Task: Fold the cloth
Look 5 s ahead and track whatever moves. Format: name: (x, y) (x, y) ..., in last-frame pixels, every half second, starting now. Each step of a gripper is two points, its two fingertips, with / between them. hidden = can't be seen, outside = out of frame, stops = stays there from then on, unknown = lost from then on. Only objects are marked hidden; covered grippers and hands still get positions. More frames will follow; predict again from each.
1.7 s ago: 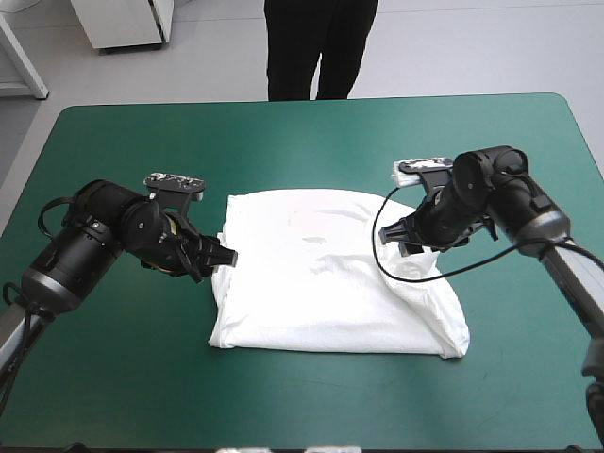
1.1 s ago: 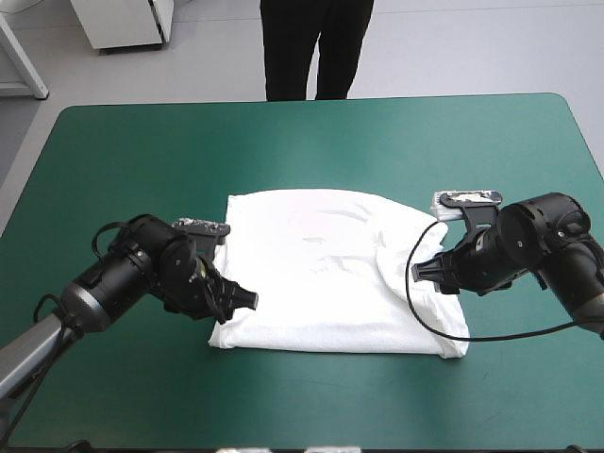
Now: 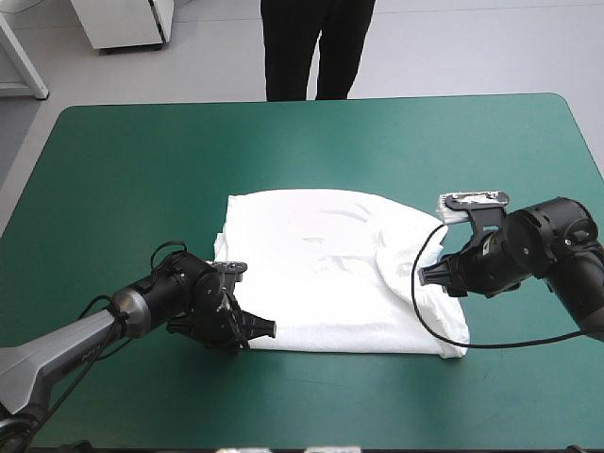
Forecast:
white cloth: (334, 273) (334, 273) (334, 273) (334, 259) (333, 238) (330, 220) stops
left gripper: (211, 344)/(238, 350) (218, 345)/(236, 349) (225, 346)/(234, 349) (227, 311)/(233, 313) (228, 258)/(233, 260) (234, 196)/(239, 197) (243, 206)/(249, 207) (234, 198)/(260, 202) (235, 175)/(261, 178) (276, 200)/(292, 202) (316, 224)/(323, 226)
right gripper: (454, 295)/(490, 296) (451, 319)/(474, 320) (447, 342)/(459, 343) (447, 318)/(454, 320) (446, 269)/(453, 271) (428, 197)/(434, 197) (413, 208)/(419, 208) (400, 203)/(429, 205) (412, 183)/(442, 184) (425, 179)/(455, 182) (438, 174)/(467, 180)

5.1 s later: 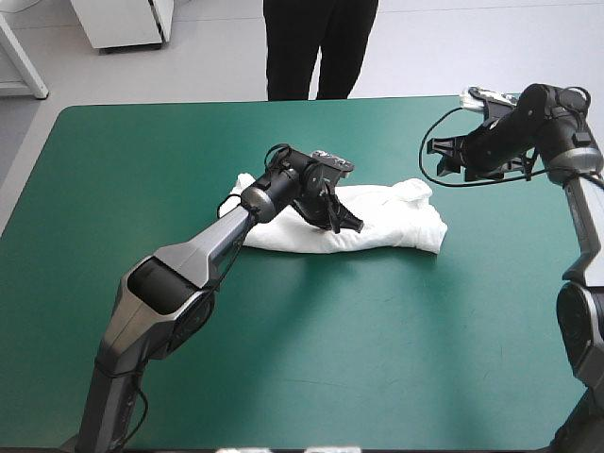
white cloth: (330, 219) (330, 219) (329, 219) (327, 218) (325, 208) (312, 207) (290, 211) (280, 214) (275, 217) stops
left gripper: (322, 227)/(327, 229) (322, 229)/(328, 231) (323, 229)/(328, 231) (323, 230)/(328, 232) (324, 231)/(330, 233) (271, 260)/(277, 262) (216, 288)/(222, 290) (195, 301)/(201, 302) (185, 308)/(191, 309) stops
right gripper: (440, 174)/(469, 179) (425, 205)/(455, 212) (411, 223)/(437, 229) (404, 223)/(417, 225) (396, 194)/(401, 196) (360, 186)/(365, 189) (296, 197)/(301, 199) (261, 205)/(276, 204) (249, 209)/(272, 206) (291, 202)/(318, 198) (314, 222)/(341, 219)

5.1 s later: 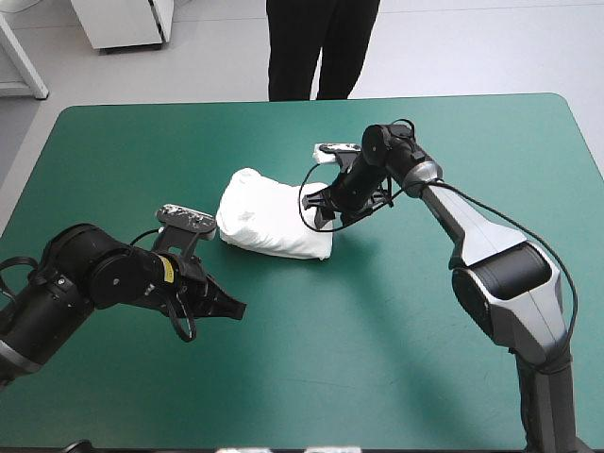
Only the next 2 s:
white cloth: (275, 217) (275, 217) (302, 213) (379, 210) (456, 209)
right gripper: (318, 227)/(344, 225) (317, 231)/(327, 231) (345, 226)/(350, 225) (424, 227)/(429, 226) (502, 234)/(508, 233)

